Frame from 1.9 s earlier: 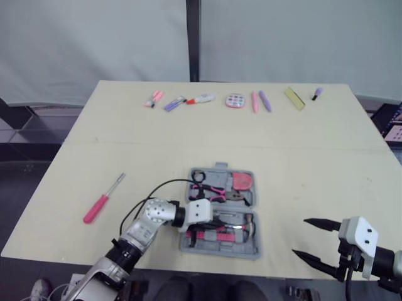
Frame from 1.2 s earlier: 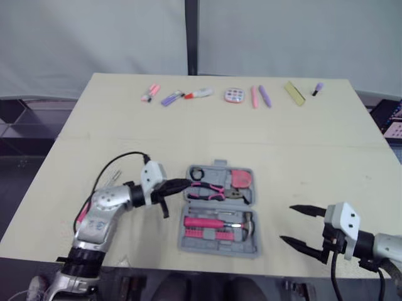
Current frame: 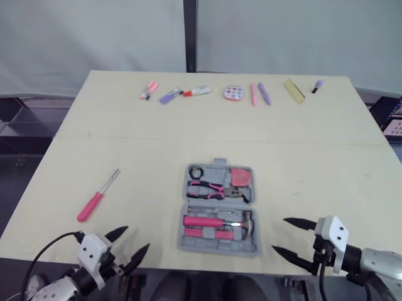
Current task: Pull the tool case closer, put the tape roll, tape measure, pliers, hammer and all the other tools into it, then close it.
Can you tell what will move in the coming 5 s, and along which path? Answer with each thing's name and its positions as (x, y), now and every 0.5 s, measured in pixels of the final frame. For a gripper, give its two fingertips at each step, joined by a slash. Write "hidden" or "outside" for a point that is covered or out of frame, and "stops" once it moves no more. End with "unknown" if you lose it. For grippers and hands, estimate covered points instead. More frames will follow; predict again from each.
pink-handled screwdriver: (98, 196) (98, 196) (98, 196) (98, 196) (98, 196) (98, 196) (98, 196) (98, 196) (98, 196) (103, 197) (138, 191)
left gripper: (129, 226)/(150, 243) (130, 226)/(151, 243) (112, 209)/(136, 222) (94, 191)/(121, 201) (84, 191)/(110, 200) (86, 196)/(111, 205) (90, 196)/(115, 205) (92, 194)/(117, 204) (92, 195)/(117, 204) (100, 197)/(111, 201) (136, 188)/(142, 195)
right gripper: (283, 219)/(271, 246) (283, 219)/(271, 246) (279, 213)/(268, 242) (274, 208)/(266, 237) (276, 208)/(268, 237) (282, 209)/(272, 238) (284, 209)/(274, 238) (286, 210)/(276, 239) (287, 209)/(277, 238) (288, 208)/(277, 237) (295, 207)/(284, 235)

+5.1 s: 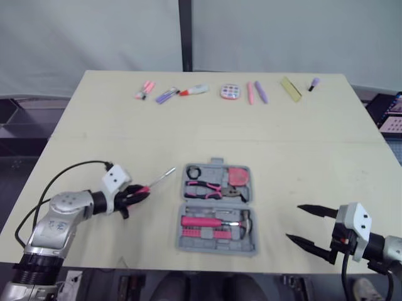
pink-handled screwdriver: (146, 189) (178, 198) (210, 215) (219, 237) (220, 245) (216, 243) (218, 244) (218, 243) (217, 237) stops
left gripper: (144, 186)/(150, 193) (174, 194)/(178, 204) (205, 209)/(207, 222) (216, 230)/(218, 242) (219, 240)/(220, 251) (213, 238)/(213, 249) (215, 238)/(215, 250) (217, 235)/(217, 250) (218, 224)/(217, 251) (215, 225)/(215, 240) (212, 226)/(212, 230)
right gripper: (296, 206)/(286, 235) (297, 209)/(287, 237) (295, 213)/(286, 241) (295, 219)/(286, 248) (295, 221)/(287, 250) (298, 222)/(289, 252) (298, 222)/(289, 252) (298, 221)/(289, 251) (298, 219)/(288, 249) (298, 217)/(289, 246) (299, 215)/(289, 244)

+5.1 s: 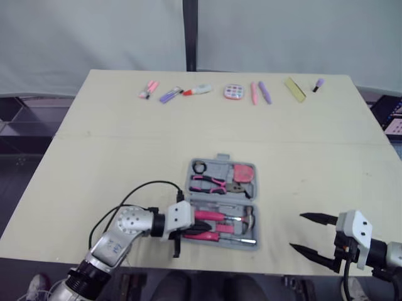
left gripper: (211, 226)/(211, 228) (212, 228)/(212, 231) (213, 231)/(212, 233) (214, 233)/(213, 236) (215, 233)/(214, 235) (215, 234)/(214, 237) (211, 234)/(210, 236) (191, 228)/(190, 230) (170, 222)/(170, 224) (158, 221)/(158, 224) (167, 194)/(167, 197)
right gripper: (299, 214)/(289, 243) (300, 215)/(290, 244) (301, 215)/(291, 244) (302, 216)/(291, 245) (305, 216)/(293, 245) (305, 217)/(294, 246) (304, 218)/(294, 245) (299, 219)/(292, 237) (294, 221)/(291, 230) (289, 223)/(288, 225) (281, 205)/(281, 208)

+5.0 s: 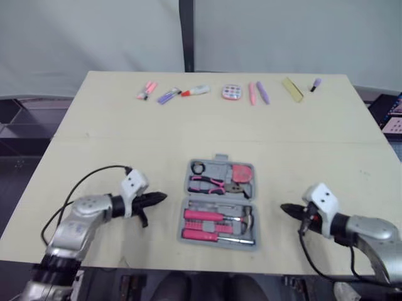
pink-handled screwdriver: (217, 237) (217, 237) (218, 239) (219, 240) (220, 242) (220, 251) (219, 257) (219, 260) stops
grey tool case: (220, 204) (220, 204) (221, 205) (221, 207) (222, 208) (222, 215) (221, 220) (221, 222) stops
pink-handled hammer: (221, 218) (221, 218) (222, 219) (222, 220) (223, 221) (223, 229) (222, 235) stops
pink and black pliers: (216, 186) (216, 186) (216, 187) (216, 188) (216, 189) (216, 196) (215, 201) (214, 202) stops
pink tape measure: (243, 174) (243, 174) (242, 174) (242, 174) (241, 174) (242, 181) (242, 185) stops
black tape roll: (199, 167) (199, 167) (198, 169) (197, 170) (197, 171) (197, 177) (196, 181) (195, 182) stops
left gripper: (167, 194)/(167, 197) (183, 193)/(183, 196) (186, 195)/(186, 198) (188, 197)/(188, 199) (191, 199)/(191, 201) (190, 206)/(190, 208) (190, 211)/(190, 213) (189, 213)/(189, 215) (189, 214)/(189, 217) (180, 211)/(180, 213) (185, 229)/(185, 232)
right gripper: (281, 205)/(281, 208) (258, 200)/(259, 203) (256, 200)/(257, 203) (254, 201)/(254, 203) (252, 201)/(252, 203) (252, 209)/(252, 211) (252, 213)/(252, 216) (252, 215)/(252, 217) (251, 216)/(251, 218) (258, 214)/(258, 217) (258, 194)/(258, 197)

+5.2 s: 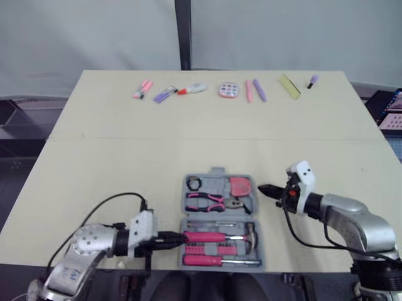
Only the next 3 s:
pink-handled screwdriver: (219, 262) (219, 262) (218, 261) (216, 261) (209, 266) (203, 270) hidden
grey tool case: (220, 223) (220, 223) (219, 223) (218, 224) (215, 232) (213, 240) (212, 251)
pink-handled hammer: (222, 238) (222, 238) (220, 237) (218, 238) (214, 243) (210, 246) hidden
pink and black pliers: (214, 204) (214, 204) (212, 203) (210, 204) (208, 210) (206, 215) hidden
pink tape measure: (240, 187) (240, 187) (238, 186) (237, 189) (243, 205) (247, 218) hidden
black tape roll: (193, 184) (193, 184) (192, 184) (190, 185) (188, 194) (187, 201) hidden
left gripper: (188, 236)/(188, 240) (193, 250)/(193, 253) (191, 250)/(191, 253) (187, 250)/(187, 252) (176, 245)/(176, 248) (162, 239)/(162, 241) (132, 225)/(132, 227)
right gripper: (258, 186)/(258, 189) (258, 182)/(245, 187) (253, 180)/(237, 184) (250, 182)/(233, 187) (255, 195)/(242, 216) (263, 207)/(255, 240) (284, 214)/(278, 246)

